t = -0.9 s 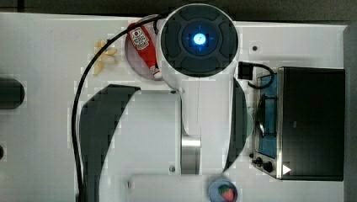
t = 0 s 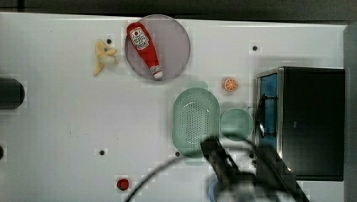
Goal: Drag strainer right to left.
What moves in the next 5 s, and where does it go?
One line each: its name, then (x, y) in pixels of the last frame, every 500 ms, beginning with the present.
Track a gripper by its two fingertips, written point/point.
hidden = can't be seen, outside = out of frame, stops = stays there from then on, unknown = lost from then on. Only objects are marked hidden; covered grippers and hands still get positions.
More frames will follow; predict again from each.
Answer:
green oval strainer: (196, 123) (196, 123) (196, 123) (196, 123) (192, 122) (185, 121) (167, 125) (151, 126) (138, 125) (120, 122) (99, 122)
gripper: (237, 179)/(213, 143) (205, 151)/(193, 126) (199, 135)/(193, 111) (188, 128)/(185, 106) (182, 136)/(180, 114) (171, 132)/(168, 110) (151, 134)/(150, 112) (132, 140)/(130, 117) (119, 133)/(118, 111) (103, 129)/(103, 106) (83, 128)/(83, 106)

